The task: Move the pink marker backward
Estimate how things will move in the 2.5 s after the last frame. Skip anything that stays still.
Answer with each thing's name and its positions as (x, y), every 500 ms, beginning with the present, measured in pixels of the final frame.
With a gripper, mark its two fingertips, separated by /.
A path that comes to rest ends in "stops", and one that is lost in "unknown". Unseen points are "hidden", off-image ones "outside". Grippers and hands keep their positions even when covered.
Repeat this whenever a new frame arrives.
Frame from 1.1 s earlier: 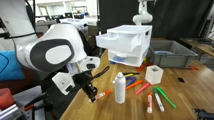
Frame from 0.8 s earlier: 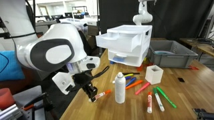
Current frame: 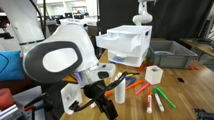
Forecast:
gripper: (112, 119)/(102, 109) (116, 114)/(106, 104) (112, 93)/(104, 88) (103, 75)/(96, 72) (93, 67)/(86, 66) (88, 62)/(81, 62)

